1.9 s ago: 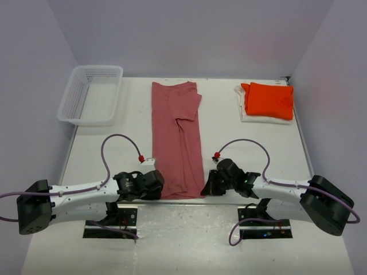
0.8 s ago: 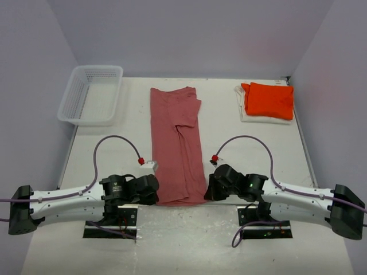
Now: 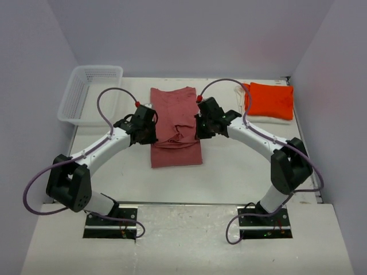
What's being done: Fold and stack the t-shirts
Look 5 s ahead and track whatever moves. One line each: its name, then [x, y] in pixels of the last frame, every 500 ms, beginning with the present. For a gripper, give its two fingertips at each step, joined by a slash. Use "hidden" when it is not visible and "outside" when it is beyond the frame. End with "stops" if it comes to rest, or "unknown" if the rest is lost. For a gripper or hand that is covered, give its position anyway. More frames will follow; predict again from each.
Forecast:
dusty pink t-shirt: [175, 127] [175, 125] [174, 123] [173, 117] [173, 117] [173, 117] [173, 117] [173, 124] [186, 128] [187, 133] [188, 134]
robot's left gripper: [155, 141]/[155, 141] [156, 133]/[156, 133] [156, 131]/[156, 131] [142, 109]/[155, 106] [165, 120]/[165, 120] [179, 121]/[179, 121] [180, 122]/[180, 122] [180, 128]/[180, 128] [195, 134]/[195, 134] [196, 140]/[196, 140] [196, 139]/[196, 139]
robot's right gripper: [196, 138]/[196, 138] [196, 130]/[196, 130] [194, 127]/[194, 127] [189, 101]/[203, 99] [197, 126]/[197, 126] [183, 135]/[183, 135] [184, 148]/[184, 148] [192, 153]/[192, 153] [198, 162]/[198, 162] [201, 167]/[201, 167] [198, 163]/[210, 164]

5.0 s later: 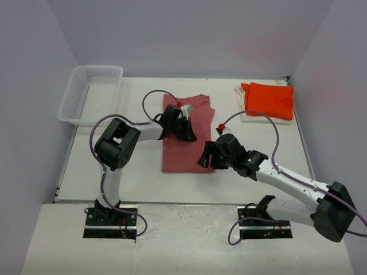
robot's left gripper: [196, 139]/[196, 139] [196, 139]/[196, 139] [196, 139]/[196, 139] [196, 139]/[196, 139] [196, 140]/[196, 140] [177, 125]/[186, 126] [155, 166]/[166, 164] [154, 178]/[162, 173] [158, 178]/[164, 172] [161, 177]/[164, 174] [163, 176]/[165, 174]
robot's right gripper: [199, 162]/[211, 163] [213, 174]/[222, 177] [212, 169]/[220, 173] [207, 168]/[213, 171] [211, 170]/[211, 170] [210, 168]/[210, 168] [209, 169]/[209, 169] stops

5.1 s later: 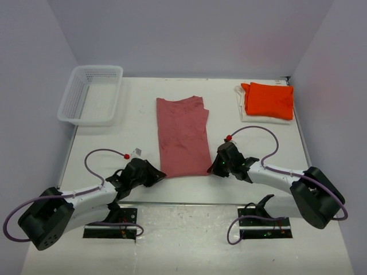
dusty pink t-shirt: [183, 138] [183, 139] [182, 146] [181, 133] [179, 129] [178, 118] stops
robot's left gripper: [164, 175]/[165, 175] [163, 175]/[163, 175] [161, 185]/[161, 185] [165, 144]/[165, 144] [158, 120]/[158, 120] [156, 101]/[158, 100] [157, 79]/[157, 79] [174, 103]/[174, 103] [169, 102]/[169, 102] [160, 96]/[160, 96] [159, 100]/[159, 100]
robot's right gripper: [208, 171]/[208, 171] [208, 174]/[208, 174] [209, 179]/[209, 179] [200, 146]/[200, 146] [201, 118]/[201, 118] [196, 98]/[202, 99] [207, 94]/[210, 94] [189, 114]/[189, 114] [191, 131]/[191, 131] [194, 134]/[194, 134] [198, 142]/[198, 142]

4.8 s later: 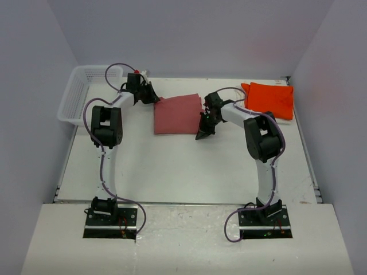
dusty pink t-shirt: [178, 115] [179, 115] [179, 115] [178, 116] [180, 126] [185, 137] [187, 139] [187, 139] [183, 138] [181, 137] [186, 138]
robot's left gripper: [160, 101]/[160, 101] [158, 97]/[158, 97] [188, 82]/[188, 82] [188, 116]/[188, 116] [183, 131]/[183, 131] [194, 143]/[194, 143] [195, 143]/[195, 143] [196, 144]/[196, 144] [194, 146]/[194, 146] [195, 148]/[195, 148] [190, 138]/[190, 138]
robot's right gripper: [197, 139]/[197, 139] [201, 149]/[201, 149] [206, 126]/[218, 128] [208, 113]/[222, 117] [204, 117]/[217, 122] [204, 139]/[217, 145] [207, 141]/[220, 149] [197, 140]/[210, 147] [193, 140]/[203, 147] [198, 145]/[198, 146] [202, 144]/[203, 144]

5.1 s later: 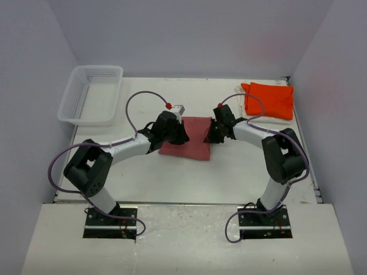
dusty pink t-shirt: [187, 138] [203, 120] [210, 107] [208, 103] [220, 101] [232, 98] [241, 94] [248, 89] [255, 85] [260, 91] [266, 97]
robot's left gripper: [189, 139]/[189, 139] [188, 144]/[188, 144] [189, 146]/[189, 146] [189, 147]/[189, 147] [189, 147]/[189, 147] [189, 150]/[189, 150] [189, 151]/[189, 151] [190, 152]/[190, 152] stops
robot's right gripper: [206, 141]/[206, 141] [218, 114]/[219, 114] [223, 100]/[223, 100] [218, 93]/[219, 93] [233, 91]/[233, 91] [246, 87]/[247, 87] [255, 82]/[255, 82] [262, 80]/[263, 79] [267, 76]/[268, 76] [273, 80]/[274, 80] [279, 96]/[282, 96]

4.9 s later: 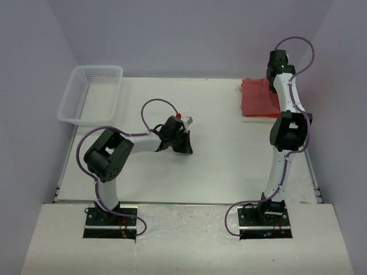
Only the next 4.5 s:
robot's left gripper: [192, 153]/[192, 153] [196, 155]/[196, 155] [197, 160]/[197, 160] [193, 162]/[193, 162] [193, 163]/[193, 163] [193, 164]/[193, 164] [193, 164]/[193, 164] [192, 164]/[192, 164] [192, 167]/[192, 167] [176, 155]/[187, 159]
robot's right gripper: [281, 93]/[282, 93] [272, 94]/[290, 94] [267, 78]/[268, 78] [277, 98]/[277, 98] [285, 103]/[285, 103] [287, 99]/[287, 99] [289, 97]/[289, 97] [287, 101]/[287, 101] [264, 73]/[280, 76] [247, 83]/[268, 87]

